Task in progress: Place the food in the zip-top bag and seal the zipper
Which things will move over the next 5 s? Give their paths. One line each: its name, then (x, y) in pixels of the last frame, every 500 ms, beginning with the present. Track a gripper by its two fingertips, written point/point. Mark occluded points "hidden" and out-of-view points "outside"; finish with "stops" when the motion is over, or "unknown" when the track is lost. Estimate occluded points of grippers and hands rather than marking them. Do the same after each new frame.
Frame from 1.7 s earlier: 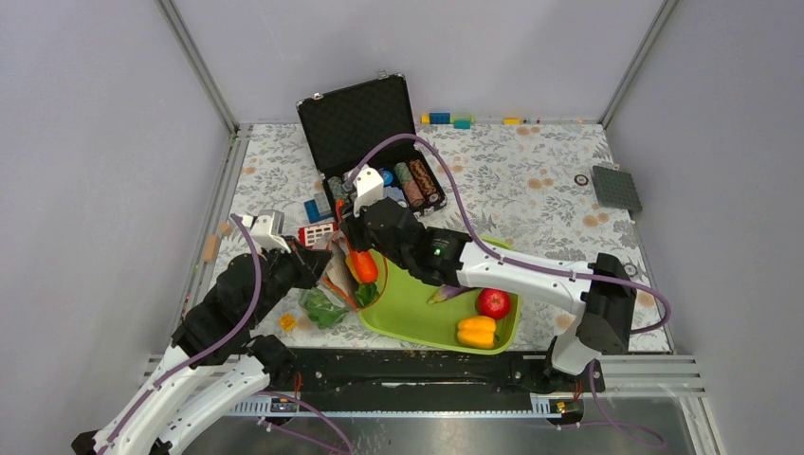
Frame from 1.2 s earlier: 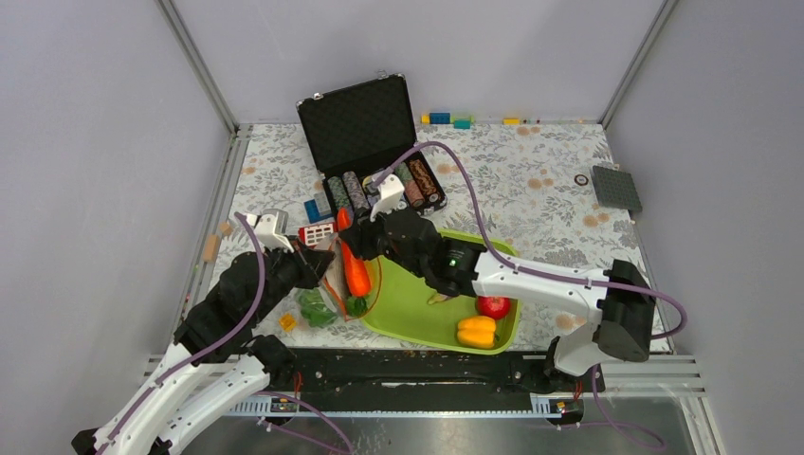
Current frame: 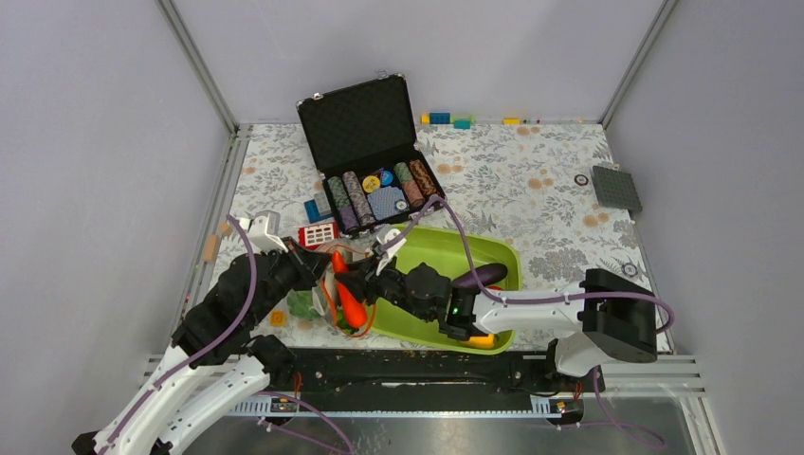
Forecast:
orange toy carrot: (349, 297) (358, 295) (365, 291) (362, 280) stops
yellow bell pepper: (476, 332) (476, 332) (476, 332) (476, 332) (476, 332) (476, 332) (477, 332) (478, 331) (477, 323) (440, 292) (364, 263)
right gripper: (335, 275)/(359, 298) (345, 268)/(363, 289) (358, 261)/(370, 282) (383, 251)/(393, 282) (413, 256)/(426, 286) (462, 324)/(496, 311) (458, 328)/(499, 320) (454, 327)/(498, 321) (454, 321)/(495, 314) (425, 295)/(455, 286) (355, 263)/(379, 247)

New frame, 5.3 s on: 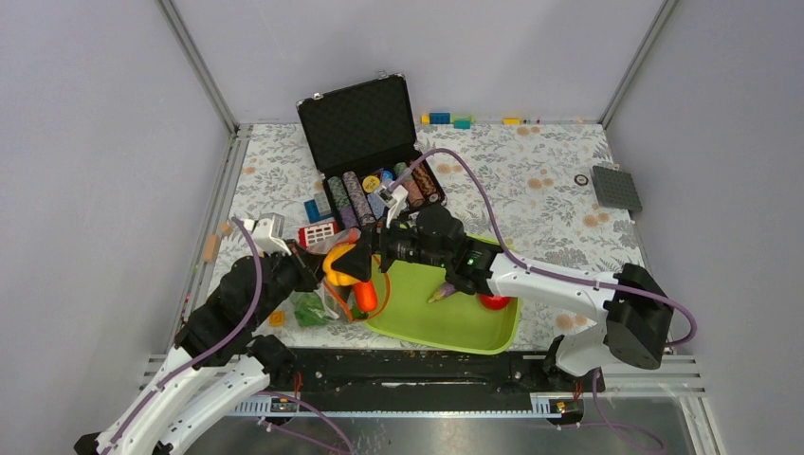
orange toy carrot: (362, 278) (359, 282) (358, 287) (366, 287) (366, 288) (367, 288) (361, 280) (350, 270) (335, 267) stops
yellow bell pepper: (342, 265) (338, 269) (337, 275) (340, 289) (340, 293) (340, 293) (335, 292) (326, 290) (317, 289) (326, 289) (326, 294)
purple eggplant: (461, 282) (465, 279) (471, 275) (472, 274) (472, 274) (461, 284) (462, 283) (465, 283) (473, 282) stops
green leafy lettuce: (309, 308) (307, 310) (305, 312) (304, 310) (307, 309) (309, 309) (312, 311) (323, 312) (347, 308) (352, 308) (354, 308)
left gripper: (329, 256)/(327, 261) (324, 263)/(322, 268) (322, 269)/(320, 274) (333, 263)/(330, 268) (335, 259)/(333, 264) (334, 258)/(332, 263) (328, 257)/(325, 262) (312, 258)/(310, 266) (288, 254)/(294, 276) (294, 230)/(317, 256) (304, 233)/(317, 258)
right gripper: (333, 265)/(361, 245) (328, 275)/(357, 251) (326, 288)/(353, 259) (335, 311)/(358, 275) (338, 314)/(354, 271) (369, 279)/(391, 255) (376, 280)/(389, 263) (364, 273)/(372, 271) (355, 256)/(365, 262) stops

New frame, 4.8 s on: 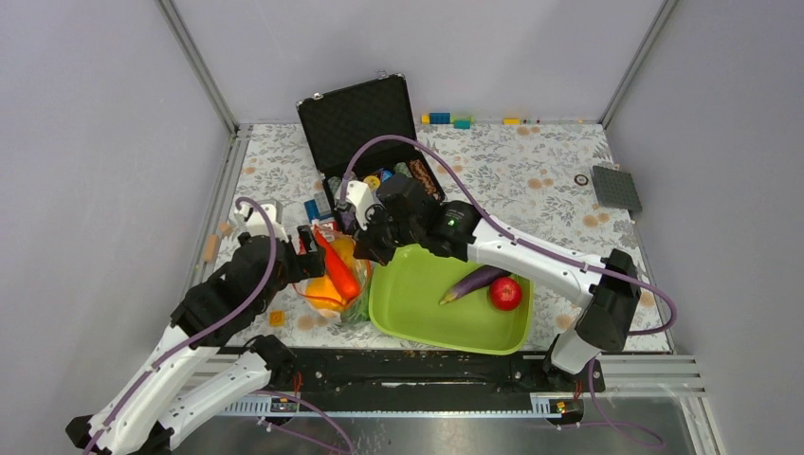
orange toy carrot: (338, 268) (340, 271) (341, 267) (343, 266) (343, 266) (344, 266) (345, 267) (348, 268) (353, 272) stops
yellow bell pepper: (324, 292) (328, 296) (334, 295) (335, 294) (335, 294) (336, 294) (337, 294) stops
red tomato: (505, 294) (505, 294) (505, 294) (505, 294) (501, 296) (497, 291) (471, 276) (396, 258) (343, 262) (336, 271) (338, 275)
clear zip-top bag with orange zipper: (334, 275) (335, 279) (338, 277) (341, 277) (342, 277) (342, 277) stops
green leafy lettuce: (354, 307) (354, 310) hidden hidden hidden hidden hidden hidden hidden (324, 295) hidden
left gripper: (304, 226)/(324, 253) (304, 241)/(309, 264) (306, 243)/(308, 267) (308, 243)/(309, 269) (310, 244)/(309, 269) (312, 244)/(310, 269) (313, 244)/(311, 269) (315, 244)/(312, 269) (320, 246)/(314, 267) (323, 246)/(315, 264) (324, 245)/(317, 260)
right gripper: (356, 254)/(368, 259) (358, 259)/(370, 261) (402, 253)/(422, 281) (457, 282)/(487, 284) (477, 302)/(514, 290) (481, 302)/(514, 290) (462, 291)/(489, 272) (397, 276)/(419, 242) (345, 278)/(350, 245) (327, 279)/(354, 265) (326, 270)/(357, 284)

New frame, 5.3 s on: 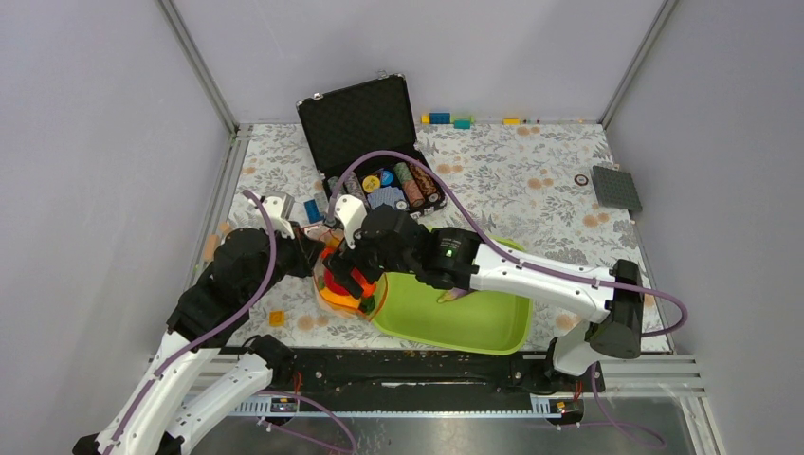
orange toy carrot: (349, 275) (347, 273) (347, 273) (343, 270) (345, 273) (353, 280) (360, 284) (364, 282) (366, 279) (368, 279) (374, 280)
yellow bell pepper: (340, 293) (339, 292) (338, 292) (331, 293) (335, 299) (348, 307) (359, 312) (365, 306) stops
red tomato: (340, 278) (346, 291) (344, 289) (323, 278) (317, 277) (326, 284) (336, 291) (342, 293) (345, 287) stops
purple eggplant: (472, 283) (472, 283) (472, 283) (481, 284) (487, 283) (492, 282) (497, 281) stops
clear zip-top bag with orange zipper: (348, 275) (347, 275) (347, 274) (341, 277) (341, 280) (348, 285) (353, 288) (359, 286) stops
green plastic tray: (452, 290) (452, 290) (452, 290) (460, 293) (466, 294) (471, 292) (477, 291) (481, 290) stops
green leafy lettuce: hidden hidden hidden (363, 309) (367, 310) (374, 310) (380, 309) (382, 305) hidden hidden hidden
yellow-orange oval fruit: (343, 250) (344, 249) (345, 250) (348, 254) (351, 258) (355, 260) (359, 262) stops
left gripper: (324, 244)/(318, 256) (322, 242)/(317, 255) (322, 241)/(317, 254) (307, 231)/(312, 249) (299, 230)/(313, 252) (297, 239)/(322, 263) (306, 251)/(328, 272) (331, 269)/(326, 276) (331, 264)/(326, 271) stops
right gripper: (327, 263)/(359, 297) (342, 257)/(370, 293) (364, 250)/(383, 288) (361, 258)/(376, 274) (364, 262)/(376, 267) (373, 262)/(384, 265) (381, 260)/(392, 263) (388, 255)/(400, 259) (383, 257)/(393, 242) (366, 271)/(374, 244) (344, 283)/(349, 258)

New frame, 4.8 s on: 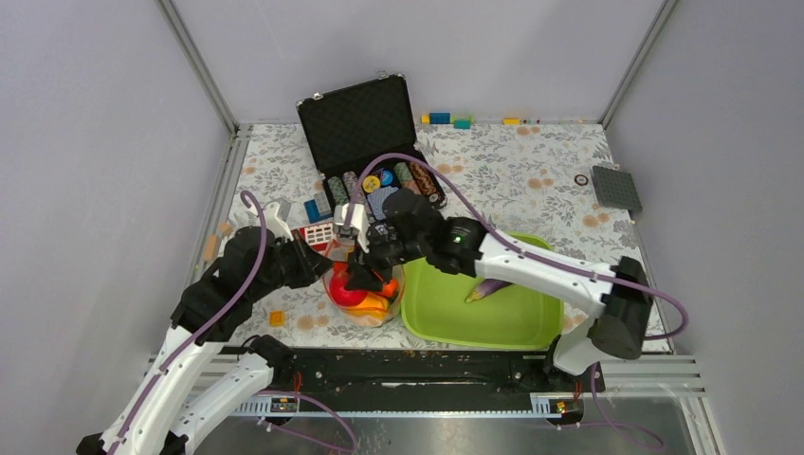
purple eggplant: (501, 280) (501, 280) (501, 280) (501, 280) (501, 280) (500, 279) (496, 266) (474, 236) (391, 219) (376, 250) (366, 263)
right gripper: (347, 288)/(353, 259) (340, 278)/(344, 258) (348, 271)/(349, 254) (380, 251)/(399, 229) (472, 253)/(497, 256) (490, 259)/(511, 268) (497, 252)/(516, 266) (464, 228)/(488, 236) (381, 231)/(402, 204) (367, 260)/(382, 235) (357, 269)/(369, 246)

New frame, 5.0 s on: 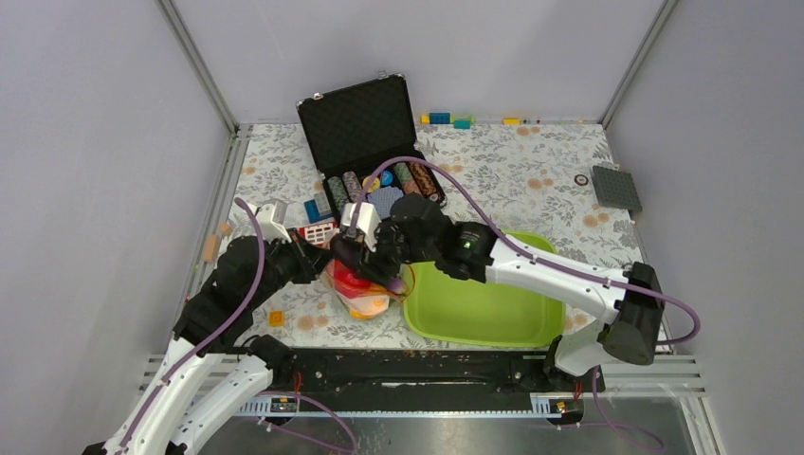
purple eggplant: (366, 263) (372, 263) (376, 269) (379, 265) (378, 269) (376, 276) (378, 278) (379, 284) (375, 284) (372, 279) (380, 270)
left gripper: (333, 253)/(329, 258) (331, 251)/(328, 256) (337, 249)/(333, 254) (343, 248)/(339, 254) (342, 249)/(338, 255) (341, 252)/(337, 258) (341, 252)/(338, 259) (344, 248)/(340, 254) (342, 248)/(338, 255) (349, 244)/(344, 250) (351, 245)/(346, 251)
right gripper: (357, 269)/(369, 246) (354, 264)/(376, 250) (356, 268)/(379, 253) (355, 260)/(380, 250) (351, 257)/(379, 250) (348, 263)/(377, 258) (349, 265)/(378, 261) (351, 273)/(381, 269) (350, 269)/(378, 267) (355, 260)/(381, 261) (360, 257)/(386, 254)

